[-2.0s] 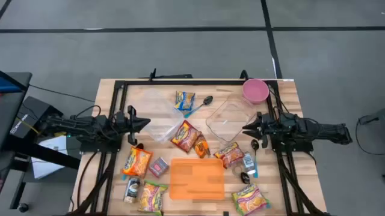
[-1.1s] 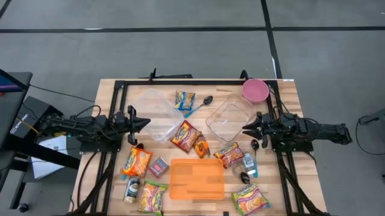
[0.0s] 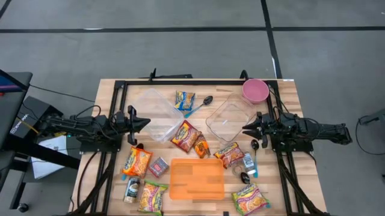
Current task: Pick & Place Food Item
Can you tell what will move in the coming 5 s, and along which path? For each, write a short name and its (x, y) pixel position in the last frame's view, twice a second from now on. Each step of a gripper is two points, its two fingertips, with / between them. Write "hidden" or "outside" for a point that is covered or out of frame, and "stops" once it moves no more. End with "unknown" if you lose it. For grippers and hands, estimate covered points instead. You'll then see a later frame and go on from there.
robot's left gripper: (151, 120)/(151, 120) (147, 115)/(147, 115) (145, 109)/(145, 109) (131, 98)/(129, 102) (126, 94)/(123, 101) (122, 92)/(119, 99) (116, 82)/(115, 90) (123, 82)/(123, 90) (122, 81)/(123, 89) (120, 77)/(121, 83) (118, 76)/(119, 83)
robot's right gripper: (243, 132)/(242, 128) (243, 132)/(242, 128) (242, 129)/(242, 124) (247, 122)/(246, 117) (287, 100)/(283, 96) (284, 99)/(280, 97) (262, 98)/(261, 97) (248, 121)/(251, 121) (255, 144)/(260, 144) (256, 152)/(264, 152) (251, 156)/(259, 156)

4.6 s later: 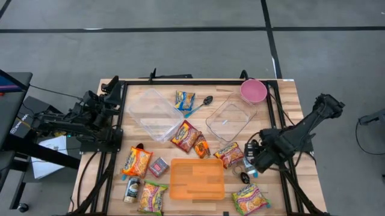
spoon with blue handle: (255, 158) (255, 158) (255, 158) (255, 158) (255, 158) (250, 156) (244, 153) (235, 151) (214, 154) (199, 161) (199, 168)
robot's left gripper: (119, 76)/(120, 83) (118, 76)/(119, 83) (118, 76)/(119, 82) (118, 75)/(119, 81) (118, 75)/(119, 81) (118, 75)/(119, 81) (118, 75)/(120, 81) (123, 77)/(126, 83) (127, 78)/(129, 84) (127, 78)/(130, 84) (129, 79)/(132, 85)
robot's right gripper: (256, 150)/(265, 150) (253, 155)/(260, 156) (253, 155)/(260, 155) (256, 153)/(260, 154) (258, 154)/(258, 154) (254, 155)/(254, 155) (249, 147)/(249, 147) (229, 149)/(229, 149) (206, 155)/(206, 155) (192, 165)/(192, 165) (199, 169)/(199, 169)

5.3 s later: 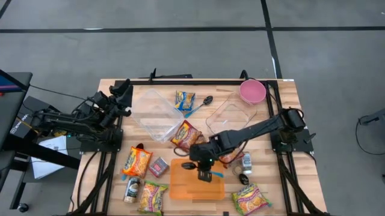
spoon with blue handle: (201, 169) (197, 170) (197, 176) (198, 185) (198, 191) stops
robot's left gripper: (130, 80)/(133, 86) (130, 80)/(133, 86) (130, 80)/(133, 86) (130, 80)/(133, 86) (129, 79)/(131, 85) (127, 79)/(128, 85) (137, 84)/(138, 90) (141, 75)/(142, 84) (167, 90)/(172, 104) (139, 138)/(143, 150) (123, 148)/(133, 156)
robot's right gripper: (198, 170)/(198, 170) (194, 172)/(194, 172) (193, 177)/(193, 176) (194, 178)/(194, 175) (192, 163)/(192, 160) (193, 124)/(194, 120) (203, 107)/(203, 103) (203, 108)/(204, 104) (206, 118)/(205, 114) (206, 123)/(206, 118) (206, 123)/(206, 119)

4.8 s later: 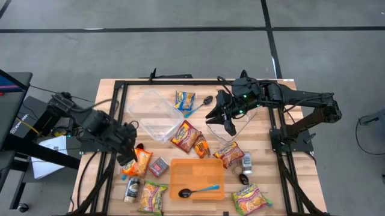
spoon with blue handle: (133, 161) (134, 161) (135, 162) (136, 162) (140, 163) (142, 162) (140, 160) (135, 159) (136, 160) (138, 160) (141, 158)
orange noodle packet: (137, 162) (138, 162) (138, 162) (139, 163) (142, 164) (145, 164) (146, 163) (144, 162) (144, 162) (147, 162) (151, 165)
drink can: (132, 190) (132, 190) (132, 190) (133, 190) (134, 192) (136, 192) stops
robot's left gripper: (123, 146)/(130, 157) (128, 149)/(137, 155) (134, 145)/(141, 149) (135, 146)/(143, 149) (138, 146)/(141, 147) (145, 147)/(145, 147) (144, 143)/(145, 143) (145, 147)/(145, 147) (148, 148)/(148, 148) (151, 147)/(151, 148) (152, 148)/(152, 148)

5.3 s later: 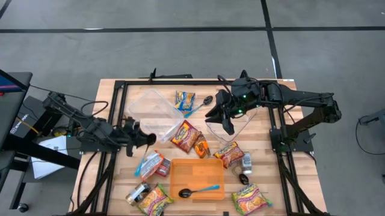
spoon with blue handle: (146, 154) (159, 124) (166, 120) (173, 116) (175, 115) (175, 116) (174, 118) (174, 119) (175, 119) stops
robot's left gripper: (155, 138)/(155, 139) (158, 107)/(158, 107) (174, 101)/(174, 101) (174, 98)/(174, 98) (174, 98)/(174, 98) (174, 98)/(174, 99) (173, 97)/(174, 99) (174, 100)/(174, 100) (174, 99)/(174, 99) (173, 98)/(173, 98) (177, 100)/(177, 100)
robot's right gripper: (205, 121)/(205, 117) (196, 116)/(196, 112) (183, 123)/(182, 118) (176, 121)/(175, 115) (174, 117)/(173, 114) (173, 118)/(173, 118) (173, 120)/(173, 120) (173, 121)/(173, 121) (173, 121)/(172, 120) stops

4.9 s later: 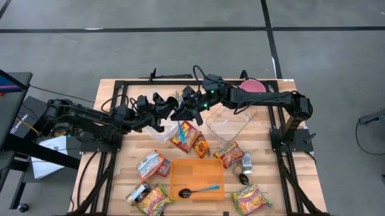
spoon with blue handle: (177, 118) (177, 118) (177, 118) (189, 130) (202, 146) (201, 168) (199, 176) (198, 179) (197, 178) (196, 176) (196, 175)
robot's left gripper: (177, 100)/(177, 100) (175, 99)/(175, 99) (173, 97)/(174, 100) (152, 88)/(155, 95) (146, 84)/(151, 90) (143, 79)/(149, 85) stops
robot's right gripper: (171, 120)/(171, 118) (171, 121)/(171, 121) (173, 120)/(173, 120) (184, 133)/(184, 133) (198, 149)/(198, 149) (198, 171)/(198, 171) (195, 178)/(195, 178) (196, 183)/(196, 183) (195, 181)/(194, 178) (191, 173)/(191, 169) (184, 157)/(184, 153)

